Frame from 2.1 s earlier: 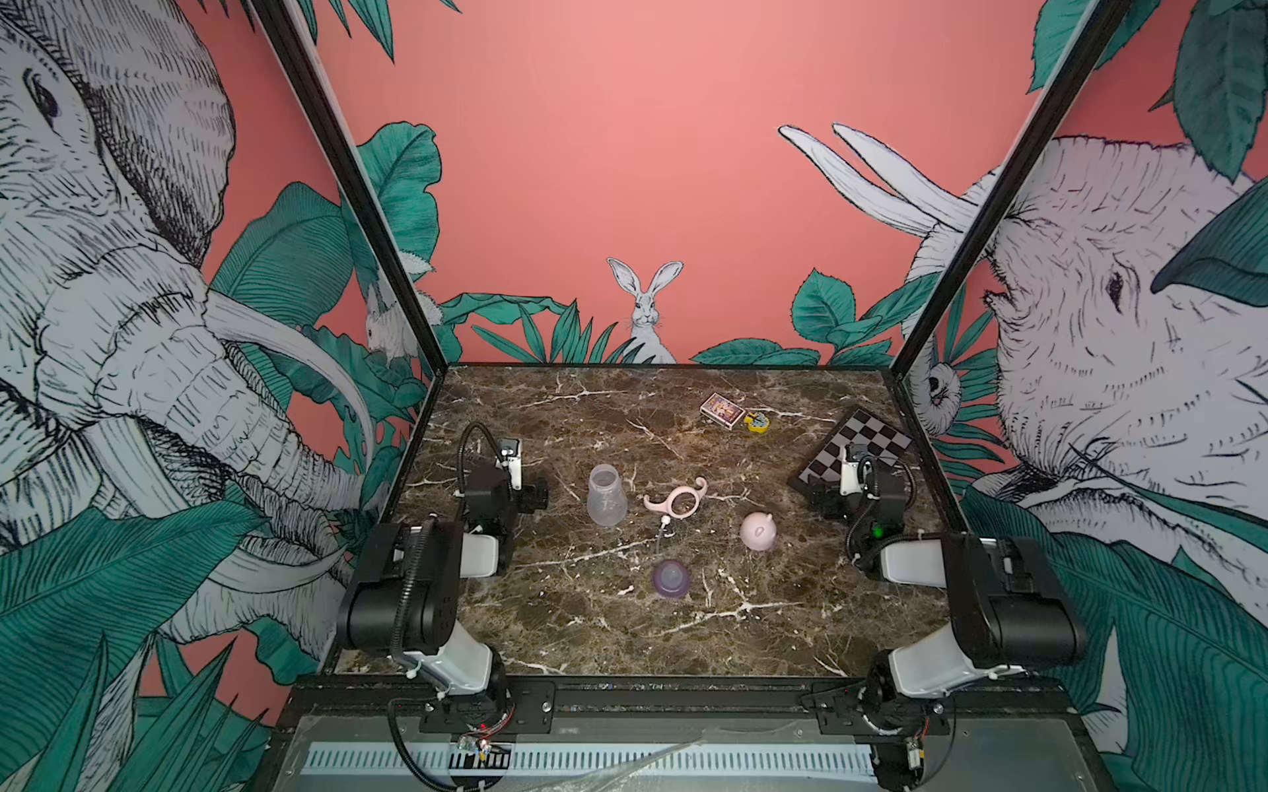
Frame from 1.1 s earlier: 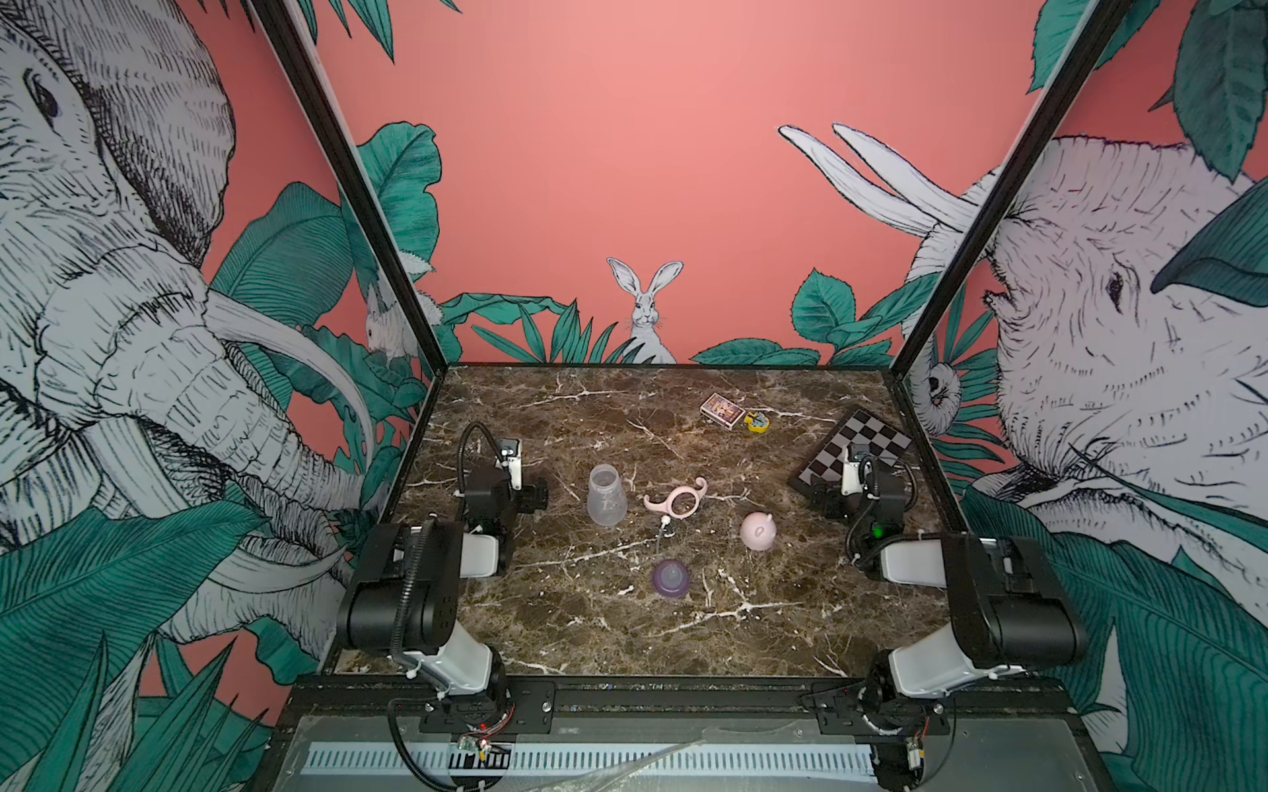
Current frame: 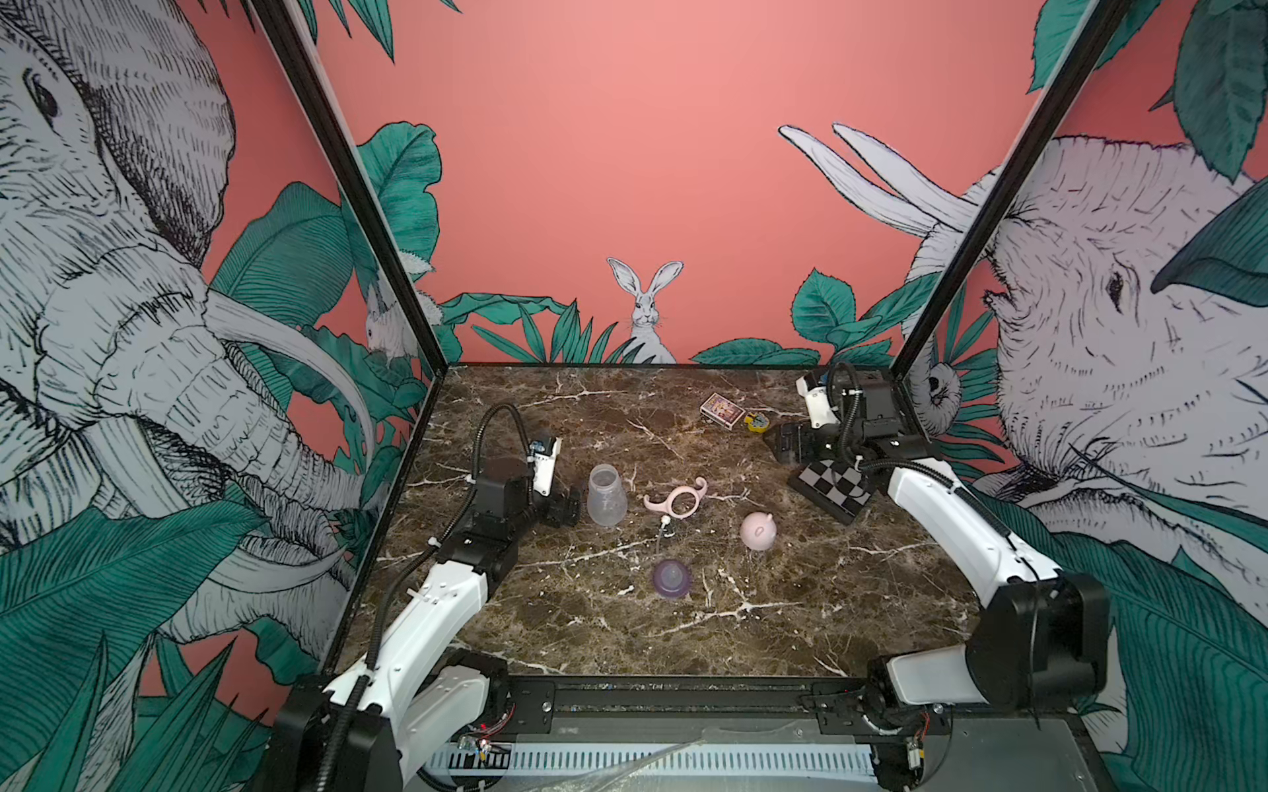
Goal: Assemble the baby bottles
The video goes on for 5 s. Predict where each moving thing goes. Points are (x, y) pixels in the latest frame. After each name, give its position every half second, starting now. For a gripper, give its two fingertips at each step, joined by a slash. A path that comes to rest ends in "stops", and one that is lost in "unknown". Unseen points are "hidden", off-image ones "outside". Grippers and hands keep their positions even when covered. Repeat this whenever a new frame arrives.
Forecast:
clear baby bottle: (606, 495) (606, 495) (606, 495) (606, 495) (606, 495) (607, 495) (619, 489) (650, 469) stops
robot's left gripper: (542, 472)/(585, 484) (579, 521)/(620, 541) (581, 507)/(623, 524) (559, 510)/(604, 522) (546, 520)/(593, 527) (548, 524)/(595, 533) (551, 522)/(598, 532) (596, 502)/(634, 529) (629, 466)/(663, 501) stops
robot's right gripper: (763, 437)/(803, 431) (700, 467)/(729, 453) (650, 484)/(675, 459) (597, 487)/(622, 455) (588, 494)/(613, 464) (591, 493)/(612, 470) (593, 492)/(610, 475) (640, 457)/(658, 447) (642, 462)/(659, 457) (641, 456)/(657, 453) (645, 450)/(660, 449)

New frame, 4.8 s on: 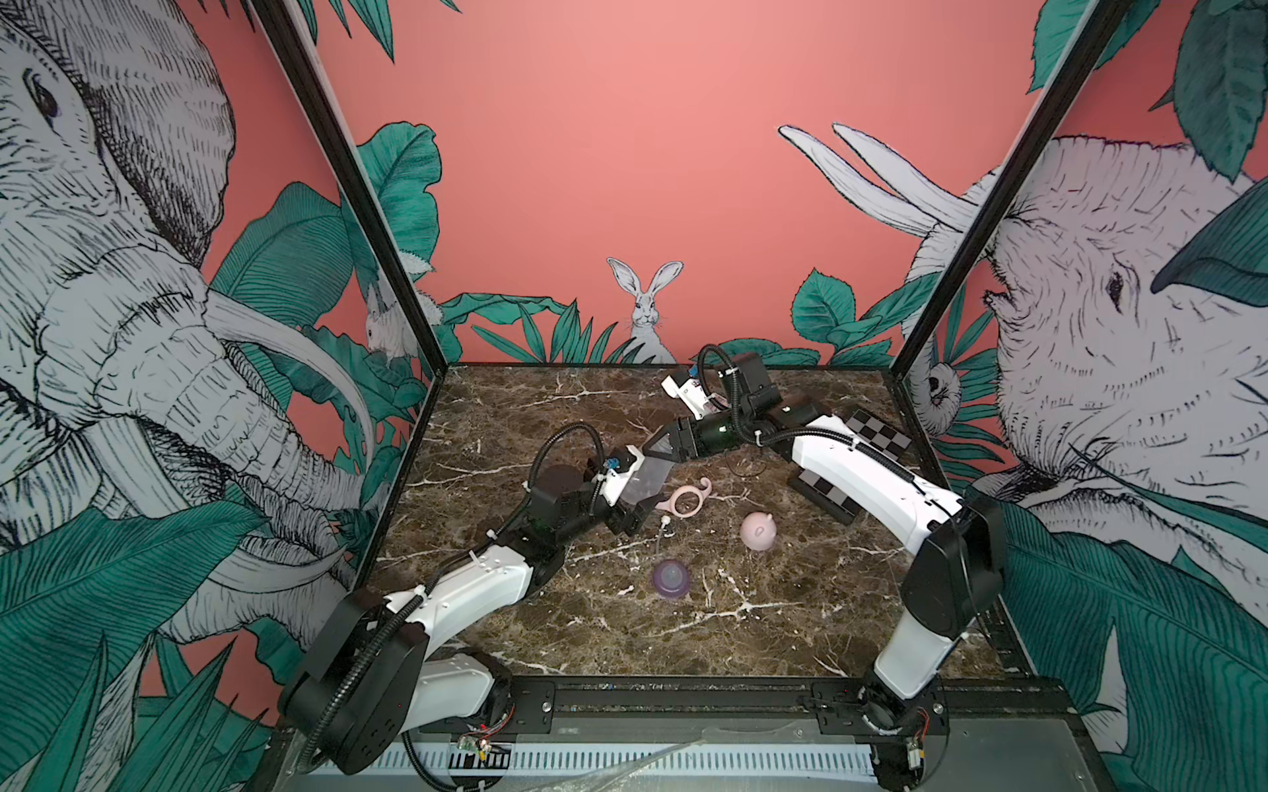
clear baby bottle: (650, 469) (650, 469) (649, 466) (639, 466) (628, 472) stops
pink handle ring: (685, 501) (685, 501) (685, 501) (685, 501) (684, 501) (680, 498) (678, 489) (678, 483) stops
robot's left gripper: (632, 463)/(662, 496) (633, 463)/(662, 493) (633, 463)/(660, 491) (620, 468)/(649, 496) (607, 474)/(638, 502) stops
robot's right gripper: (645, 451)/(660, 449) (645, 450)/(660, 448) (642, 447)/(665, 444) (699, 442)/(729, 431) (703, 488)/(726, 472) (686, 499)/(703, 482) (684, 482)/(692, 476) (680, 480)/(706, 468) (679, 482)/(697, 455) (674, 487)/(683, 470) (678, 472)/(681, 469)

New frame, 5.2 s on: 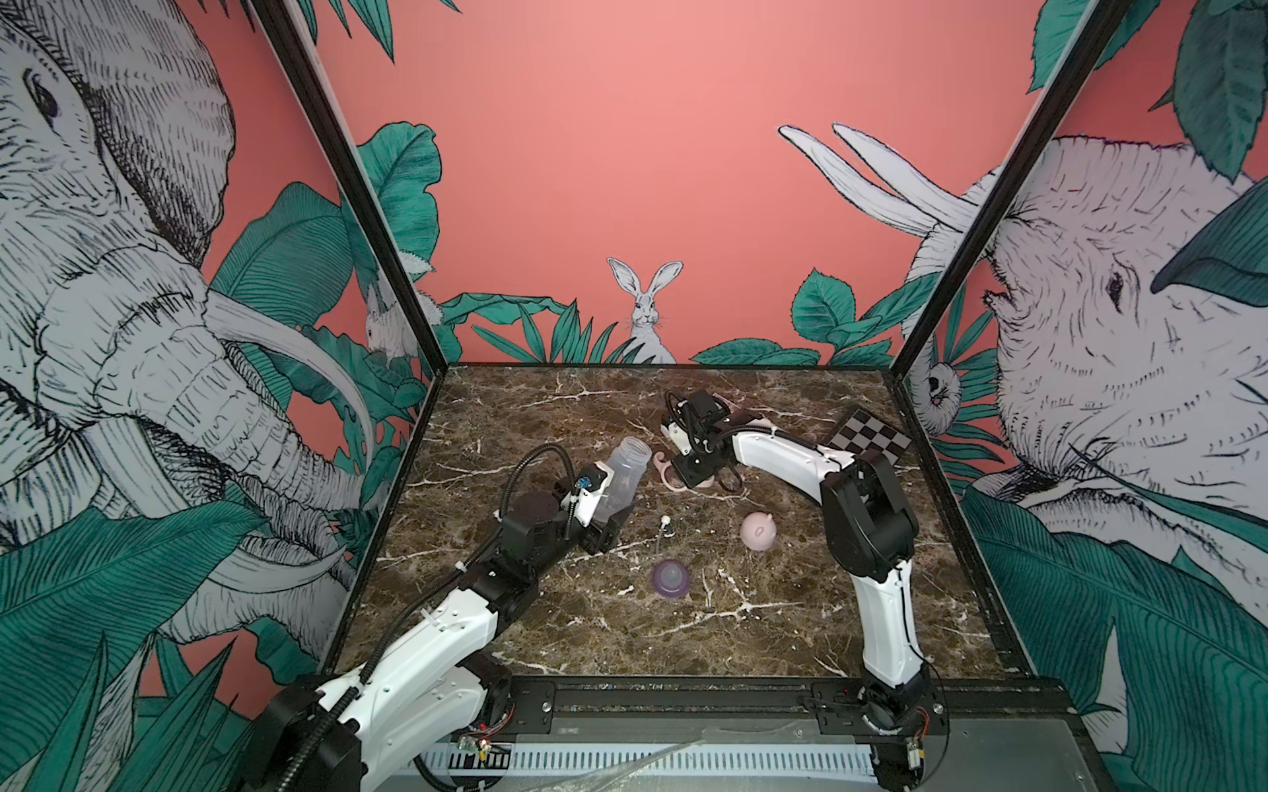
clear baby bottle: (620, 477) (620, 477) (621, 478) (622, 479) (620, 477) (618, 477) (618, 477) (619, 477) (625, 472) (634, 464) (646, 439)
pink handle ring: (676, 471) (691, 477) (689, 475) (683, 474) (682, 471) (682, 470) (680, 464) (687, 461) (689, 434) (688, 382) (661, 364)
robot's left gripper: (599, 480)/(631, 506) (600, 482)/(632, 507) (601, 481)/(633, 507) (602, 483)/(634, 508) (600, 480)/(632, 505) (598, 480)/(631, 506) (598, 481)/(631, 506) (598, 481)/(631, 506) (600, 479)/(632, 505) (612, 471)/(643, 498) (630, 436)/(661, 462)
robot's right gripper: (682, 476)/(685, 474) (685, 483)/(711, 479) (702, 501)/(721, 483) (700, 502)/(714, 485) (692, 499)/(709, 474) (695, 487)/(709, 468) (693, 484)/(701, 474) (695, 487)/(696, 485) (687, 454)/(688, 453) (676, 399)/(676, 400) (654, 383)/(654, 383)

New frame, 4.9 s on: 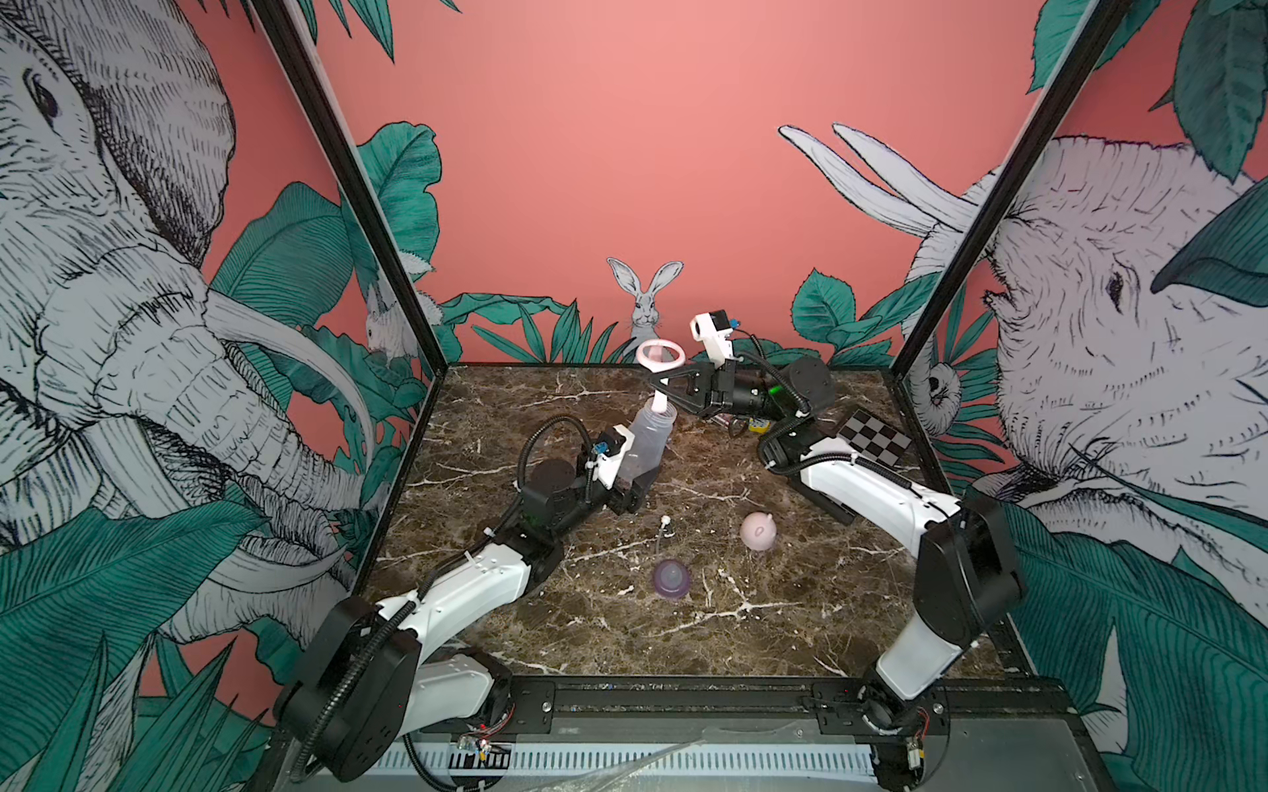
clear baby bottle: (646, 442) (646, 424) (642, 416) (638, 410) (635, 408) (613, 406) (602, 423) (595, 437) stops
pink handle ring: (660, 364) (668, 360) (660, 380) (647, 383) (640, 384) (616, 383) (606, 401) (599, 415) stops
robot's left gripper: (629, 440)/(660, 467) (632, 421)/(664, 448) (632, 412)/(664, 439) (629, 404)/(663, 430) (622, 400)/(658, 424) (601, 399)/(637, 422) (589, 421)/(626, 445) (581, 436)/(618, 460) stops
robot's right gripper: (653, 383)/(653, 383) (660, 383)/(660, 384) (652, 401)/(652, 402) (639, 412)/(639, 412) (646, 418)/(638, 426) (688, 456)/(698, 452) (689, 532)/(727, 519) (672, 575)/(714, 551) (655, 591)/(689, 566) stops

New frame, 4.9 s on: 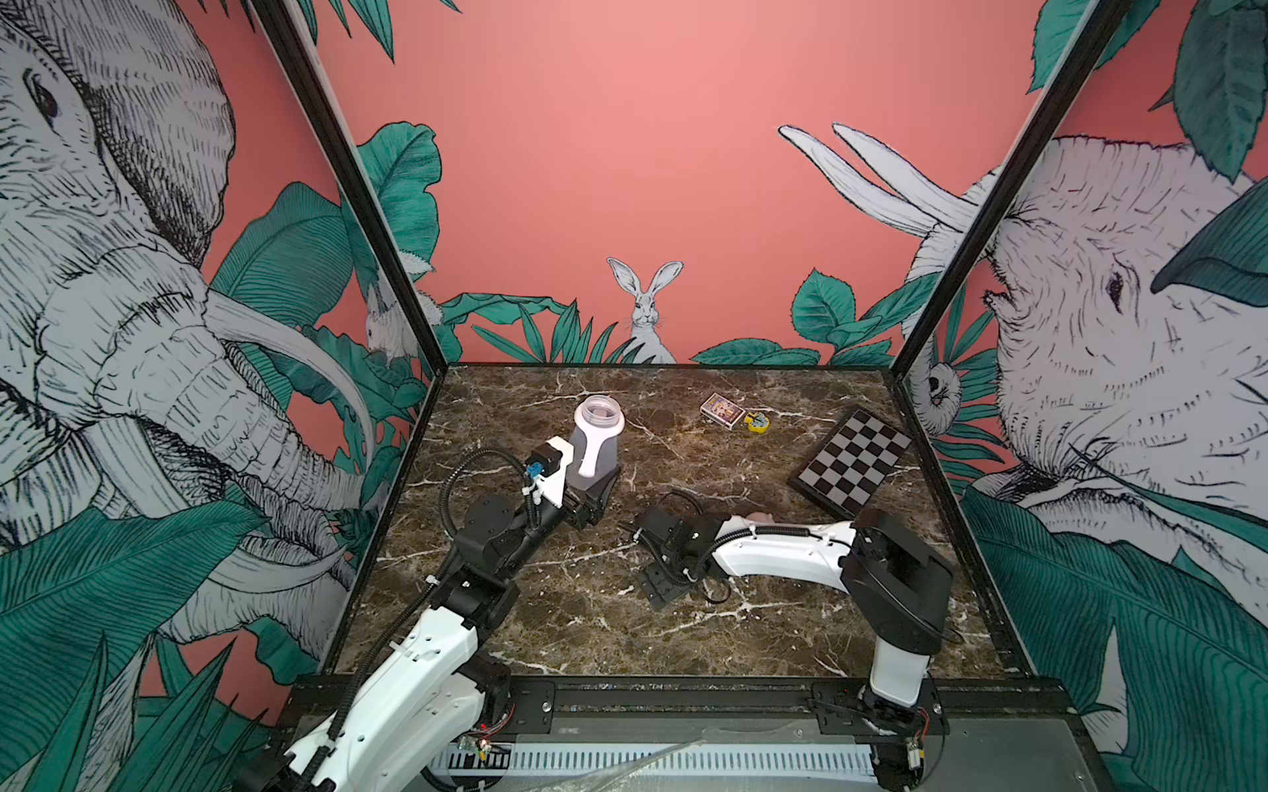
clear baby bottle: (592, 445) (595, 445) (600, 444) (613, 445) (627, 447) (650, 455) (671, 460) (692, 467) stops
pink handle ring: (598, 424) (599, 423) (604, 422) (618, 423) (633, 426) (658, 433) (681, 439) (701, 445) stops
purple nipple collar with straw: hidden hidden hidden hidden hidden (735, 390) (731, 369) (733, 361) (732, 368) (732, 379) (731, 405)
robot's left gripper: (579, 443)/(615, 466) (579, 443)/(616, 466) (584, 443)/(620, 465) (600, 444)/(633, 468) (619, 448)/(648, 473) (643, 454)/(669, 480) (663, 459)/(687, 486) (682, 463)/(705, 492) (685, 459)/(708, 487) stops
robot's right gripper: (648, 592)/(684, 569) (654, 593)/(683, 575) (669, 573)/(696, 559) (690, 518)/(718, 505) (727, 453)/(758, 440) (722, 400)/(753, 389) (718, 378)/(748, 368) (716, 370)/(746, 361) (719, 377)/(749, 367) (713, 390)/(742, 381) (718, 417)/(744, 405)

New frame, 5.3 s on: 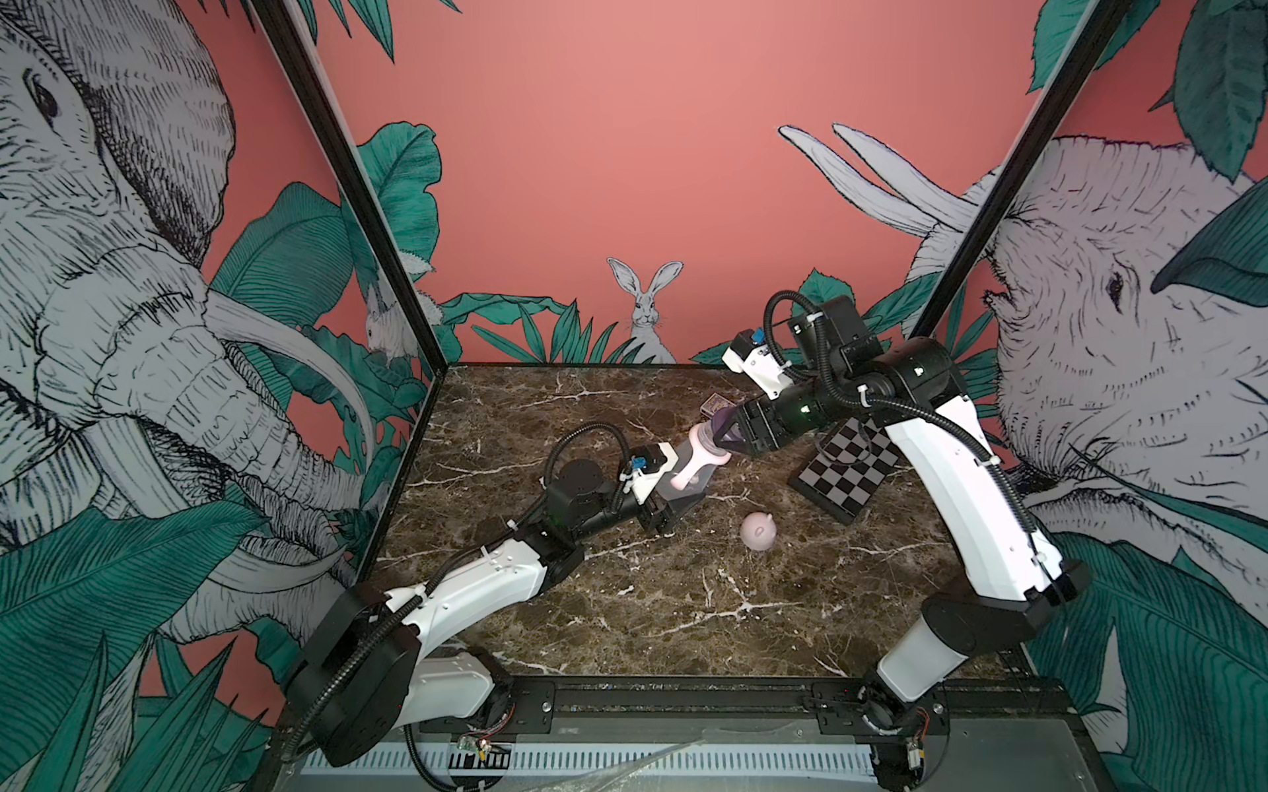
pink handle ring: (705, 447) (709, 457) (708, 460) (705, 460) (700, 457) (697, 458) (695, 459) (688, 462) (684, 460) stops
purple nipple collar with straw: (727, 428) (725, 444) (722, 446) (717, 447) (711, 445) (708, 444) (705, 445) (702, 450) (698, 448) (697, 442) (701, 438)
robot's left gripper: (679, 457)/(702, 494) (681, 462)/(703, 501) (680, 463)/(704, 501) (669, 464)/(695, 500) (666, 464)/(693, 499) (666, 463)/(692, 499) (661, 464)/(688, 499) (651, 459)/(678, 493) (635, 462)/(662, 493) (645, 448)/(674, 480) (648, 445)/(679, 477)
robot's right gripper: (716, 440)/(740, 428) (713, 453)/(736, 442) (709, 457)/(732, 446) (701, 459)/(724, 450) (696, 455)/(716, 448) (698, 458)/(716, 447) (693, 458)/(711, 449) (687, 452)/(709, 453) (675, 450)/(694, 465) (670, 433)/(692, 452) (682, 439)/(710, 450)

